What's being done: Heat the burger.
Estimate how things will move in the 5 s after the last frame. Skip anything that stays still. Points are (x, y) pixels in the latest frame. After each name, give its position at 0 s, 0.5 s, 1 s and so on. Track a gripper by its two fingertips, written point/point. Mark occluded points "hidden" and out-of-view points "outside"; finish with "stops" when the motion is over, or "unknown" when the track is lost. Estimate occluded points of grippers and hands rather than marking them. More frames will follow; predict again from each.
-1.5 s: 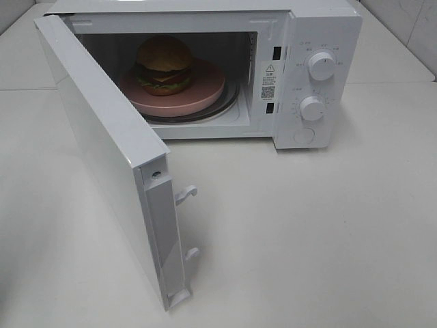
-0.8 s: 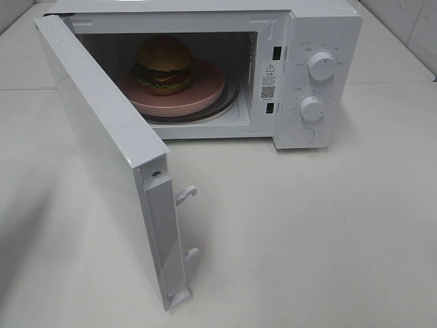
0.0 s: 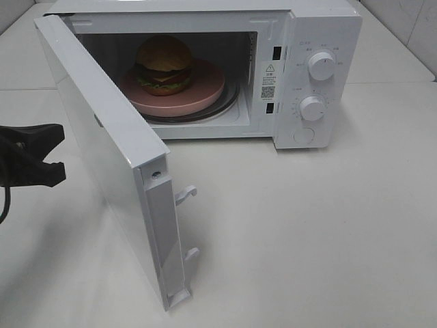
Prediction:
white microwave door: (109, 147) (122, 141) (135, 135) (158, 118) (171, 98) (173, 90) (173, 87) stops
left gripper: (60, 129)/(63, 134) (81, 122)/(85, 126) (102, 114)/(106, 119) (128, 102)/(132, 106) (165, 86)/(170, 89) (180, 66)/(186, 68) (206, 58)/(212, 61) (224, 55)/(230, 57) (230, 71)/(241, 79) (258, 100)/(295, 138) (207, 149)/(261, 179)

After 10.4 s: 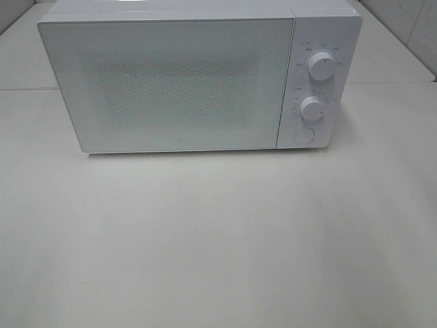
right gripper: outside (406, 56)/(436, 58) (335, 111)/(397, 110) (292, 115)/(355, 115) (278, 112)/(333, 113) (275, 107)/(329, 108) (279, 109)/(330, 110) (289, 106)/(329, 107) (299, 105)/(326, 107) (306, 101)/(318, 115) (312, 98)/(310, 120)

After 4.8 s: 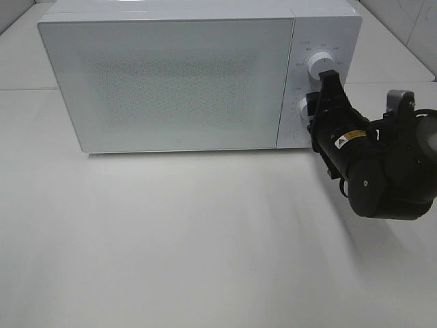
right gripper: (311, 98)/(311, 120) (313, 97)/(310, 121) (313, 97)/(309, 121) (302, 92)/(298, 122) (300, 86)/(295, 127) (317, 86)/(314, 134) (330, 103)/(342, 126) (317, 132)/(333, 120) (326, 159)/(333, 152) outside outside

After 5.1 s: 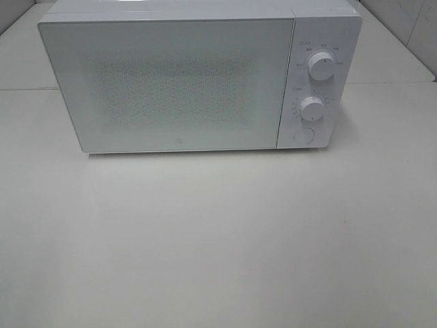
right gripper: outside outside outside outside outside outside outside outside (411, 165)/(431, 147) (377, 152)/(388, 130) (333, 147)/(337, 135)

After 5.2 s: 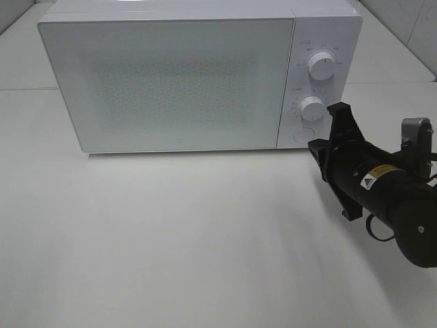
white microwave door: (173, 85) (173, 85) (173, 85) (173, 85) (173, 85) (173, 87) (172, 94) (151, 122) (131, 136) (112, 145) (109, 147)
right gripper: (312, 148)/(313, 143) (301, 147)/(302, 143) (303, 139)/(305, 135) (301, 136)/(302, 132) (302, 137)/(303, 133) (300, 137)/(301, 133) (298, 137)/(299, 133) (298, 137)/(299, 133) (299, 138)/(300, 134) (300, 140)/(302, 136) (305, 140)/(307, 136)

